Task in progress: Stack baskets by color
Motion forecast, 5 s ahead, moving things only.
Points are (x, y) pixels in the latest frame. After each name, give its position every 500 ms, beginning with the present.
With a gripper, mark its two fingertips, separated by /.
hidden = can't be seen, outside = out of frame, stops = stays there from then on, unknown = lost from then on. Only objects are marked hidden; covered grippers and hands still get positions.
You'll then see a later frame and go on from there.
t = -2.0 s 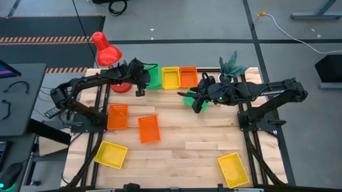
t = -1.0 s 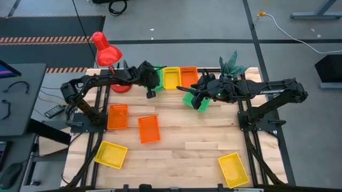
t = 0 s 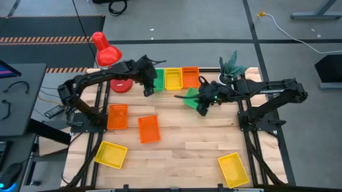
yellow plastic basket: (234, 170) (234, 170) (234, 170) (233, 170) (229, 163) (209, 135) (179, 83) (173, 73) (174, 75) (173, 78) (173, 78)
robot's left gripper: (154, 82)/(156, 87) (149, 86)/(150, 90) (151, 93)/(152, 97) (152, 96)/(153, 100) (152, 98)/(154, 102) (143, 91)/(145, 95) (136, 85)/(138, 89) (136, 84)/(138, 88) (135, 83)/(138, 87) (135, 83)/(137, 87) (131, 92)/(133, 95)
robot's right gripper: (194, 101)/(196, 98) (222, 152)/(220, 145) outside/(240, 187) (239, 189)/(237, 181) (234, 182)/(233, 180) (211, 151)/(211, 151) (174, 94)/(174, 94) (170, 86)/(170, 86) (171, 86)/(171, 83) (168, 85)/(169, 80) (168, 78)/(168, 78)

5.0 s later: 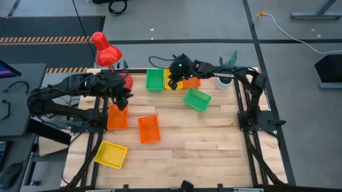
orange plastic basket: (149, 129) (149, 129) (149, 129) (152, 128) (158, 99) (182, 76) (190, 74) (191, 76) stops
robot's left gripper: (131, 92)/(133, 95) (120, 105)/(121, 109) (119, 106)/(121, 109) (121, 104)/(123, 108) (122, 102)/(124, 106) (124, 93)/(127, 96) (126, 90)/(129, 92) stops
robot's right gripper: (168, 78)/(168, 78) (159, 122)/(158, 120) (152, 147)/(150, 141) (151, 142)/(150, 138) (154, 119)/(154, 118) (185, 84)/(185, 84) (188, 83)/(188, 82) (189, 83)/(189, 79) (190, 87)/(191, 84) (209, 109)/(207, 105) (206, 107)/(204, 105)

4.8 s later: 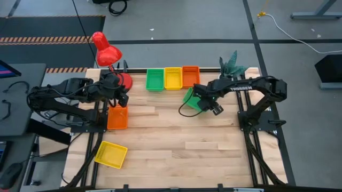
green plastic basket: (197, 100) (184, 104) (170, 115) (164, 118) (163, 118) (164, 119) (163, 118) (164, 118) (165, 113) (159, 90) (155, 75)
robot's left gripper: (126, 87)/(129, 89) (127, 89)/(130, 92) (128, 93)/(131, 96) (130, 97)/(133, 101) (140, 106)/(142, 110) (169, 118)/(170, 122) (167, 129)/(167, 135) (167, 128)/(168, 132) (168, 128)/(168, 128) (156, 100)/(156, 100) (153, 83)/(153, 84)
robot's right gripper: (209, 107)/(205, 103) (195, 111)/(195, 110) (175, 128)/(175, 128) (165, 132)/(165, 130) (170, 126)/(170, 122) (200, 115)/(202, 112) (207, 113)/(209, 110) (208, 113)/(209, 109) (212, 115)/(213, 112) (212, 110)/(213, 107) (211, 102)/(214, 99)

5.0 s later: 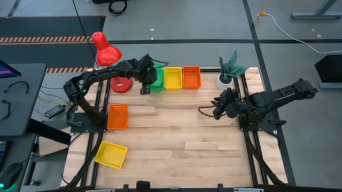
robot's left gripper: (153, 83)/(153, 84) (155, 84)/(155, 85) (155, 80)/(156, 85) (158, 83)/(158, 84) (158, 84)/(159, 87) (140, 82)/(143, 84) (145, 80)/(145, 80) (149, 76)/(149, 76) (146, 81)/(147, 81) (141, 122)/(141, 122) (119, 128)/(122, 134)
robot's right gripper: (211, 102)/(214, 99) (212, 95)/(214, 92) (210, 98)/(212, 95) (210, 96)/(213, 93) (210, 96)/(212, 93) (209, 98)/(211, 95) (209, 97)/(211, 95) (208, 100)/(210, 97) (208, 101)/(210, 98) (206, 109)/(206, 106) (203, 110)/(204, 106)

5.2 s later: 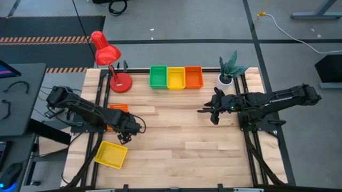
orange plastic basket: (118, 117) (119, 120) (121, 123) (157, 116) (187, 111) (199, 111) (200, 111) (199, 111) (197, 111) (194, 113) (193, 114)
robot's left gripper: (119, 126)/(123, 134) (125, 127)/(127, 132) (133, 131)/(133, 131) (165, 124)/(165, 124) (196, 118)/(196, 119) (201, 116)/(201, 121) (182, 123)/(183, 127) (181, 123)/(182, 127) (175, 114)/(176, 119) (165, 118)/(167, 122) (157, 118)/(159, 121)
robot's right gripper: (203, 109)/(204, 105) (202, 108)/(203, 105) (203, 108)/(204, 105) (212, 104)/(212, 101) (218, 114)/(218, 110) (214, 123)/(215, 120) (202, 126)/(203, 121) (199, 126)/(199, 122) (197, 123)/(197, 122) (196, 122)/(196, 122) (197, 118)/(197, 118)

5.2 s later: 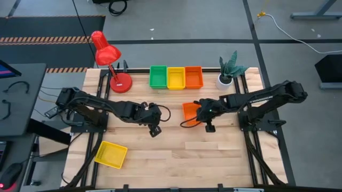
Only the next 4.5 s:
orange plastic basket: (193, 114) (193, 112) (190, 106) (192, 73) (193, 74) stops
robot's left gripper: (157, 118)/(159, 121) (153, 119)/(155, 122) (147, 118)/(149, 122) (146, 113)/(148, 116) (146, 113)/(149, 116) (146, 113)/(149, 116) (138, 134)/(141, 137) (124, 163)/(130, 164) (125, 163)/(133, 163) (129, 163)/(131, 163)
robot's right gripper: (197, 121)/(197, 120) (195, 124)/(195, 122) (193, 117)/(193, 117) (193, 83)/(193, 83) (195, 83)/(195, 82) (195, 84)/(195, 79) (191, 91)/(192, 89) (185, 106)/(185, 105) (184, 109)/(184, 108) (184, 111)/(184, 110)

